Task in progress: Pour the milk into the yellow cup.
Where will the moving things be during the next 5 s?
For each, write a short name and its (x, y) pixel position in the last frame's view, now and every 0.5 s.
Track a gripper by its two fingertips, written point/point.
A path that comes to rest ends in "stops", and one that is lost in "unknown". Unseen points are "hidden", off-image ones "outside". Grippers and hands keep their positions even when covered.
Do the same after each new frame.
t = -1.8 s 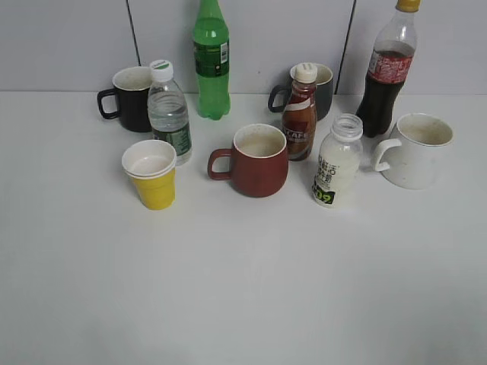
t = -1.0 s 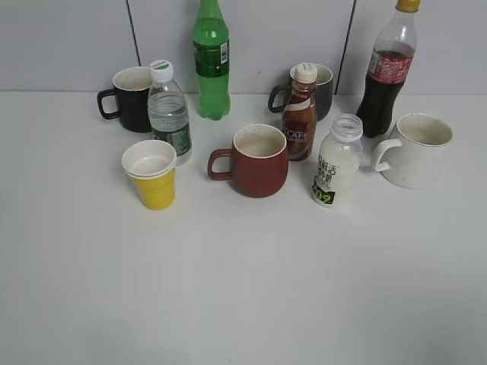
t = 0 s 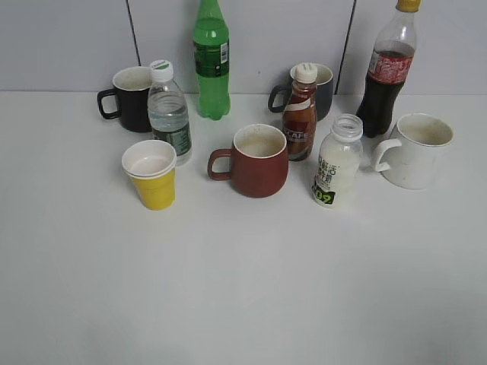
robot's left gripper: outside outside outside outside/(10, 89) (45, 151)/(78, 156) (75, 183)/(105, 194) (110, 195)/(142, 213) (139, 177)/(166, 196) (155, 170)/(181, 189) (159, 170)/(184, 188) (159, 160)/(183, 179)
robot's right gripper: outside outside outside (379, 103)/(426, 88) (337, 169)/(376, 153) (336, 197)/(370, 180) (340, 192)/(373, 175) (335, 196)/(367, 180) stops

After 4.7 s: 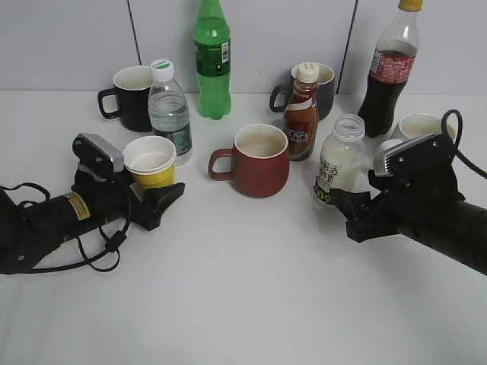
yellow paper cup: (151, 170) (147, 165) (143, 160) (140, 155) (142, 153) (143, 153) (160, 156) (205, 160) (221, 165) (225, 169) (229, 174)
open plastic milk bottle: (338, 161) (338, 161) (338, 161) (338, 161) (337, 159) (338, 158) (330, 127) (287, 110) (275, 106) stops
robot's left gripper: (159, 168)/(184, 187) (159, 161)/(183, 178) (163, 164)/(176, 174) (153, 150)/(167, 160) (159, 148)/(172, 160) (159, 148)/(172, 161) (178, 156)/(191, 168) (222, 161)/(235, 174) (243, 162)/(255, 177) (248, 169)/(260, 185) (250, 171)/(261, 188)
robot's right gripper: (335, 195)/(367, 178) (335, 195)/(367, 178) (337, 190)/(370, 175) (323, 177)/(354, 165) (311, 173)/(340, 161) (311, 171)/(336, 161) (303, 137)/(330, 121) (263, 126)/(284, 97) (264, 121)/(275, 84) (269, 120)/(273, 82) (268, 112)/(269, 74)

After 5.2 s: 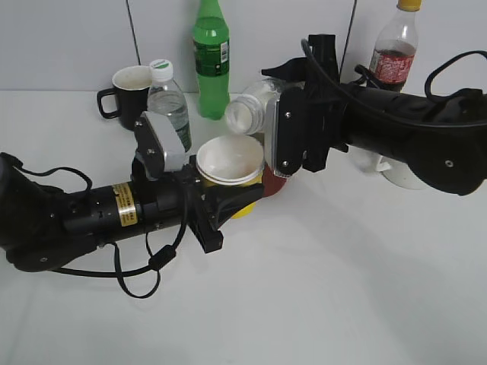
yellow paper cup: (231, 176) (231, 177) (232, 179) (232, 179) (232, 179) (231, 177) (218, 167) (167, 159) (140, 165) (150, 171) (154, 171)
open plastic milk bottle: (277, 105) (276, 104) (274, 104) (273, 101) (273, 98) (276, 96) (280, 89) (303, 85) (338, 114) (349, 140) (348, 141)
robot's left gripper: (250, 172)/(261, 188) (250, 172)/(262, 189) (252, 175)/(263, 192) (252, 175)/(263, 192) (252, 176)/(263, 193) (252, 176)/(263, 193) (240, 163)/(252, 178) (182, 155)/(195, 167) (152, 165)/(165, 175) (166, 168)/(180, 177) (163, 169)/(185, 183)
robot's right gripper: (268, 112)/(268, 74) (269, 111)/(267, 73) (270, 111)/(266, 74) (269, 106)/(265, 69) (269, 106)/(265, 69) (271, 104)/(270, 66) (264, 101)/(277, 63) (263, 88)/(290, 65) (324, 142)/(353, 129) (318, 163)/(345, 150) (318, 159)/(345, 147)

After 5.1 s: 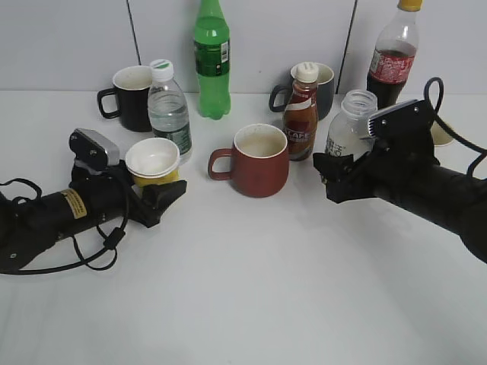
open plastic milk bottle: (348, 140) (343, 158) (342, 160) (343, 162) (346, 163) (349, 164) stops
robot's left gripper: (162, 168)/(186, 185) (148, 175)/(175, 191) (132, 185)/(161, 199) (119, 187)/(149, 200) (100, 170)/(133, 184) (76, 154)/(113, 167) (6, 158)/(52, 161) outside outside stops
robot's right gripper: (318, 159)/(344, 147) (316, 175)/(342, 166) (316, 176)/(342, 166) (315, 177)/(345, 165) (322, 183)/(353, 171) (341, 190)/(375, 182) (363, 217)/(402, 203) (442, 238)/outside outside outside outside

